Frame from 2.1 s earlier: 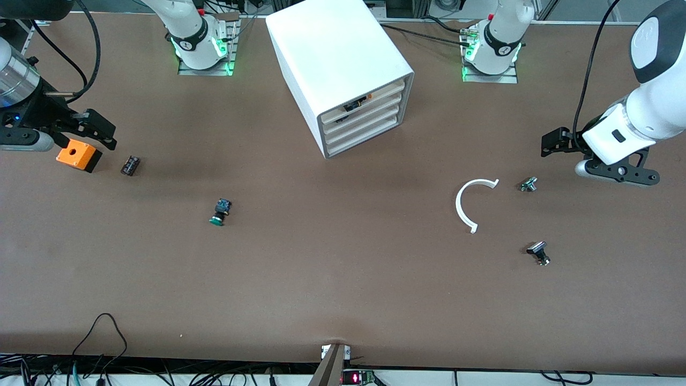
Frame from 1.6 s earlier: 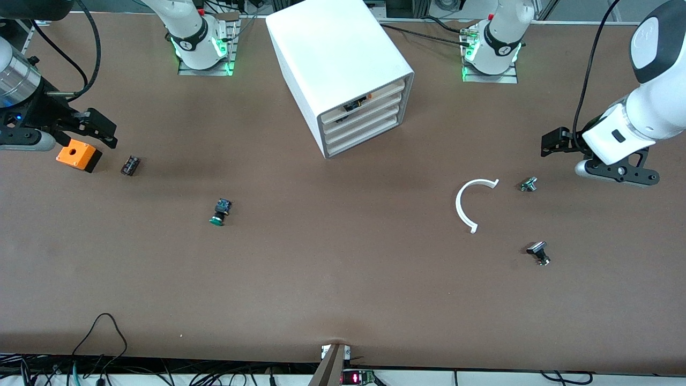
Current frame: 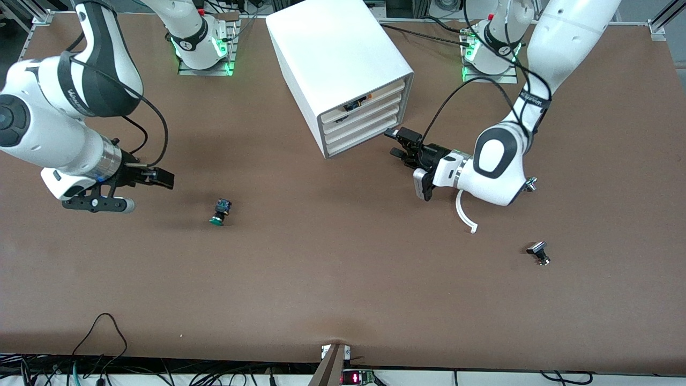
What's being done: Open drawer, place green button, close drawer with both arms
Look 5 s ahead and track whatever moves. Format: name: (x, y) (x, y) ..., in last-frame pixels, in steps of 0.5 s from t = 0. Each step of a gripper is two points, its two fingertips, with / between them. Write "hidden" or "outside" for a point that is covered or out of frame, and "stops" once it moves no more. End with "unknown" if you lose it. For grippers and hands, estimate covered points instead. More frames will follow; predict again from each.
green push button: (221, 212) (221, 212) (221, 212) (221, 212) (221, 212) (223, 213) (225, 213) (253, 203) (303, 185) (353, 168) (375, 161)
white drawer: (352, 112) (352, 112) (352, 112) (352, 112) (355, 117) (367, 137) (372, 145) stops
robot's left gripper: (385, 133)/(390, 150) (377, 131)/(378, 143) (376, 119)/(376, 129) (372, 120)/(372, 122) (379, 137)/(379, 139) (394, 163)/(395, 166) (416, 178)/(422, 188) (459, 182)/(480, 192) (508, 175)/(538, 179) (545, 169)/(578, 169) (554, 165)/(588, 163)
robot's right gripper: (136, 184)/(170, 186) (163, 197)/(194, 199) (183, 202)/(212, 204) (202, 205)/(228, 207) (209, 207)/(234, 208) (220, 209)/(232, 209) (223, 208)/(236, 209) (239, 196)/(254, 200) (304, 168)/(318, 176) (355, 164)/(366, 174) (373, 158)/(381, 169)

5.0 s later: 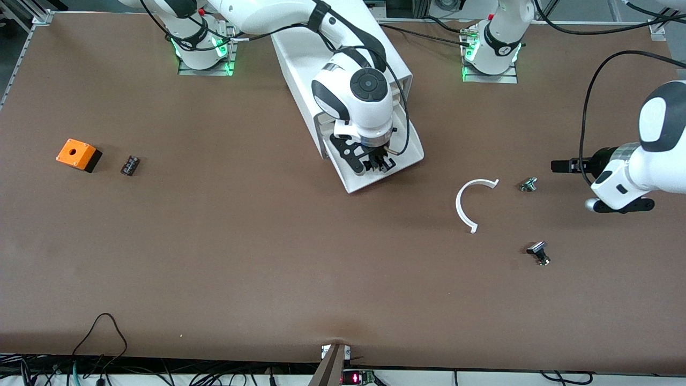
green push button: (374, 161) (378, 161) (378, 162) (378, 162) (378, 162) (378, 162) (378, 162) (377, 162) (361, 129) hidden hidden
white drawer: (372, 145) (372, 145) (372, 145) (372, 145) (372, 145) (372, 145) (372, 145) (371, 144) (355, 114) stops
robot's left gripper: (552, 165)/(586, 164) (568, 156)/(606, 154) (533, 157)/(570, 156) (520, 161)/(555, 160) (510, 167)/(542, 162) (444, 182)/(471, 171) (398, 189)/(422, 177) (379, 186)/(401, 174) (357, 152)/(381, 140) (352, 142)/(375, 131) (349, 139)/(373, 128)
robot's right gripper: (372, 158)/(381, 169) (377, 158)/(385, 169) (378, 153)/(389, 169) (368, 157)/(385, 180) (314, 177)/(338, 200) (265, 192)/(295, 210) (180, 193)/(214, 205) (122, 181)/(158, 187) (78, 162)/(117, 166) (72, 146)/(111, 150) (70, 138)/(110, 141)

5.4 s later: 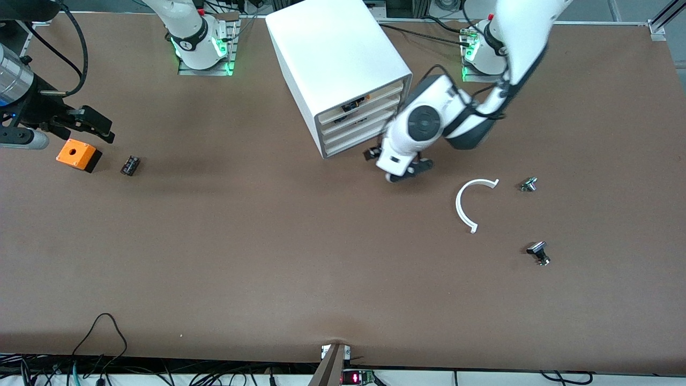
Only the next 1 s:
robot's left gripper: (374, 156)/(400, 146) (468, 166)/(502, 163) (557, 152)/(600, 154)

